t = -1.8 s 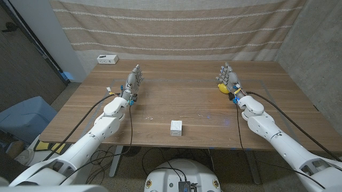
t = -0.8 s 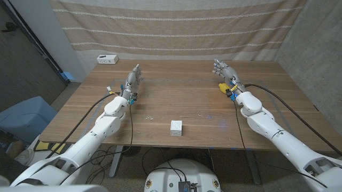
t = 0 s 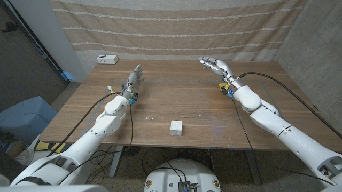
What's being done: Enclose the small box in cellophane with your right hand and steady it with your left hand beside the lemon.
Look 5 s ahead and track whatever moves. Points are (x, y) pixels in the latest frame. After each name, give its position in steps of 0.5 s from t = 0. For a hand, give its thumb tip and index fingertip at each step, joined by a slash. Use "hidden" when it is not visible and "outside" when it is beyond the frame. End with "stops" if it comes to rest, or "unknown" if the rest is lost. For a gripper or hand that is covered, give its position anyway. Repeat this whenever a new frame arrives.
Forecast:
left robot hand: (138, 67)/(140, 65) (139, 67)/(141, 65) (139, 67)/(142, 65) (139, 68)/(142, 65) (139, 69)/(142, 66) (139, 69)/(142, 67) (141, 69)/(143, 66) (142, 69)/(145, 66) stops
right robot hand: (201, 61)/(199, 58) (193, 66)/(192, 61) (187, 72)/(185, 66) (183, 80)/(181, 73) (180, 89)/(177, 81) (176, 97)/(173, 88) (176, 105)/(173, 93) (177, 113)/(174, 98) (176, 121)/(174, 104) (175, 127)/(173, 111) (175, 131)/(173, 115)

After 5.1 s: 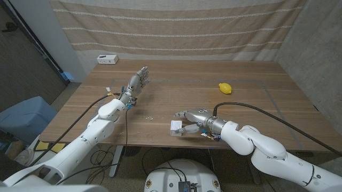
small white box: (176, 128) (176, 128) (174, 126) (173, 120) (173, 108) (175, 95) (175, 85) (173, 82) (174, 81) (175, 84) (175, 86)
left robot hand: (143, 70)/(147, 67) (143, 70)/(147, 66) (143, 70)/(147, 66) (142, 70)/(146, 67) (141, 70)/(144, 67) (139, 71)/(143, 68) (138, 71)/(142, 69) (136, 73)/(139, 70) (134, 74)/(138, 72) stops
right robot hand: (175, 132)/(174, 116) (178, 133)/(175, 118) (176, 131)/(176, 117) (173, 126)/(176, 112) (174, 115)/(176, 101) (175, 101)/(178, 87) (175, 91)/(178, 78) (174, 87)/(177, 75) (175, 86)/(177, 74) (176, 87)/(178, 76) (177, 88)/(178, 79)

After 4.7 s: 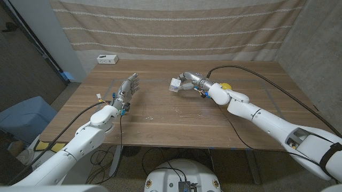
right robot hand: (177, 88)/(178, 78) (177, 89)/(178, 79) (177, 90)/(178, 81) (177, 89)/(178, 81) (180, 85)/(180, 80) (184, 80)/(183, 77) (188, 75)/(187, 71) (192, 70)/(192, 65) (194, 72)/(196, 67) (196, 74)/(199, 68) (198, 77)/(201, 70)

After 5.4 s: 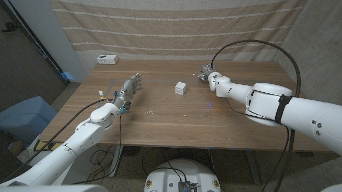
left robot hand: (136, 76)/(139, 73) (136, 75)/(141, 73) (138, 75)/(143, 73) (139, 75)/(144, 73) (140, 75)/(144, 73) (140, 75)/(144, 73) (140, 75)/(144, 73) (141, 75)/(145, 72) (141, 75)/(145, 72) (142, 75)/(146, 73) (144, 76)/(147, 74)
right robot hand: (199, 76)/(201, 70) (199, 78)/(200, 73) (193, 73)/(193, 69) (188, 73)/(188, 70) (184, 75)/(183, 72) (182, 80)/(181, 77) (178, 85)/(178, 80) (176, 88)/(175, 83) (173, 92)/(173, 85) (174, 93)/(175, 86) (175, 99)/(175, 89)

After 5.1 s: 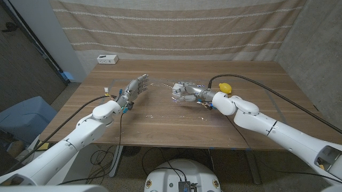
left robot hand: (144, 77)/(148, 75) (146, 79)/(149, 76) (147, 84)/(148, 79) (145, 93)/(142, 84) (145, 90)/(141, 79) (153, 84)/(150, 76) (156, 83)/(154, 77) (158, 84)/(155, 80) (160, 85)/(156, 83) (161, 84)/(157, 82) (162, 82)/(158, 82)
right robot hand: (175, 100)/(175, 89) (176, 104)/(177, 93) (176, 107)/(177, 96) (174, 108)/(176, 97) (172, 110)/(174, 97) (172, 109)/(173, 97) (176, 105)/(176, 93) (181, 99)/(179, 88) (186, 94)/(183, 84) (196, 96)/(189, 84) (204, 107)/(196, 91)

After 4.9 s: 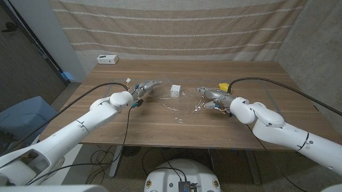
small white box: (175, 91) (175, 91) (174, 92) (173, 93) (172, 93) (172, 92) (170, 90) (168, 88) (164, 87) (160, 86) (158, 86)
clear cellophane sheet: (175, 99) (174, 99) (170, 100) (168, 96) (165, 93) (162, 91) (161, 89) (159, 87) (156, 86) (153, 85) (149, 84)
left robot hand: (162, 82)/(158, 82) (162, 82)/(159, 82) (161, 82)/(158, 82) (160, 82)/(157, 81) (159, 82)/(156, 81) (158, 83)/(158, 81) (158, 83)/(158, 81) (156, 82)/(156, 79) (153, 80)/(152, 78) (149, 78)/(147, 75) (139, 68)/(134, 65)
right robot hand: (204, 106)/(196, 89) (205, 111)/(197, 97) (193, 113)/(186, 95) (188, 105)/(182, 90) (182, 98)/(178, 84) (181, 90)/(178, 76) (176, 82)/(176, 69) (170, 77)/(169, 65) (161, 73)/(162, 63) (154, 74)/(154, 63) (147, 79)/(148, 69)

